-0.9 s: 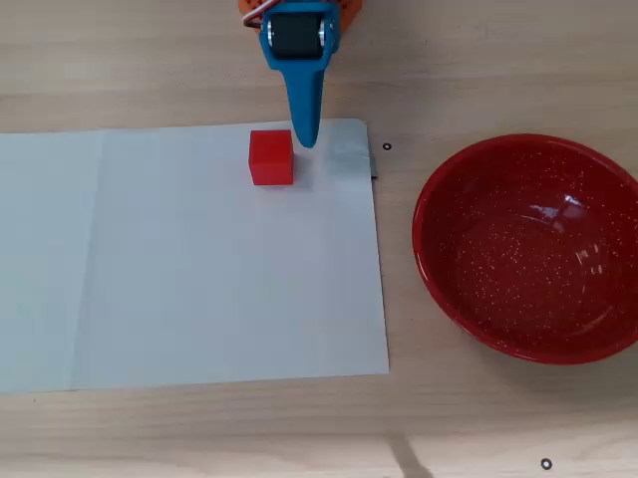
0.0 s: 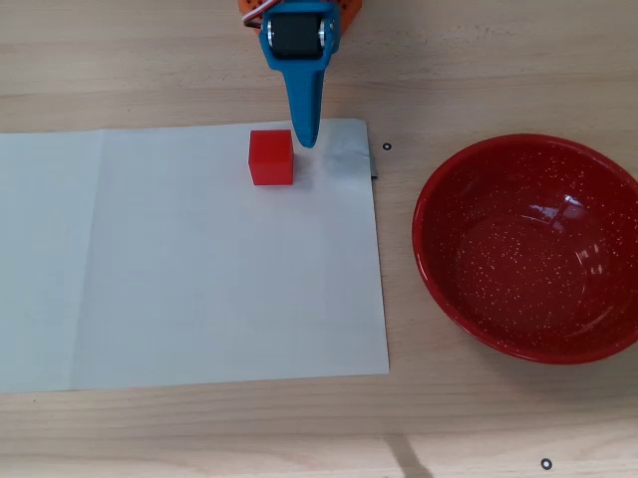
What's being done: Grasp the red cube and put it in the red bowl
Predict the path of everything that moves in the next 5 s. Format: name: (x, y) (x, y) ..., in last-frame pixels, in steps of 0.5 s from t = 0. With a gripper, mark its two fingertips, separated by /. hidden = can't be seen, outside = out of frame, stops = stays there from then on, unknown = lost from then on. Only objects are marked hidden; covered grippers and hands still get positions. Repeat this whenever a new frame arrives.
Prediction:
red cube: (271, 157) (271, 157) (271, 157) (271, 157) (271, 157) (271, 157) (271, 157) (271, 157) (272, 154) (272, 151) (265, 121)
blue robot gripper: (309, 146)/(308, 141) (303, 129)/(303, 125) (277, 66)/(278, 62) (270, 93)/(272, 72) (263, 120)/(265, 82) (261, 157)/(263, 88) (261, 193)/(264, 110) (265, 210)/(267, 133) (270, 196)/(270, 135) (274, 181)/(272, 136) (265, 155)/(265, 107)

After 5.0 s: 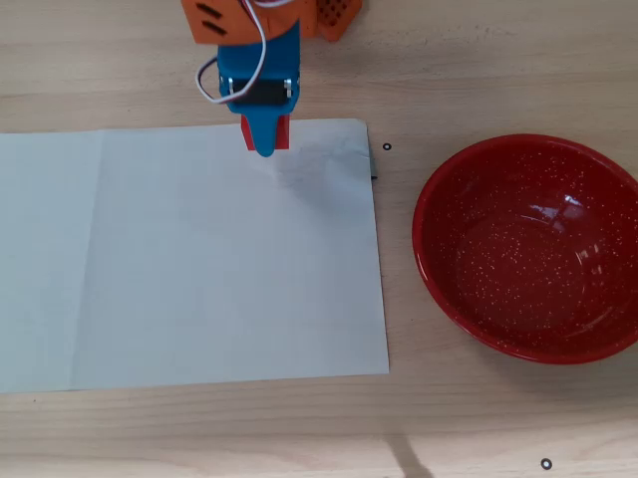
red cube: (265, 121) (312, 83) (480, 116) (521, 201) (529, 292) stops
blue robot gripper: (265, 155)/(265, 107) (314, 123)/(311, 66) (500, 153)/(467, 98) (545, 217)/(504, 172) (543, 219)/(499, 186) (469, 137)/(463, 132) (364, 112)/(362, 107) (321, 133)/(320, 128) (323, 157)/(322, 152) (316, 152)/(315, 147) (312, 147)/(311, 142)

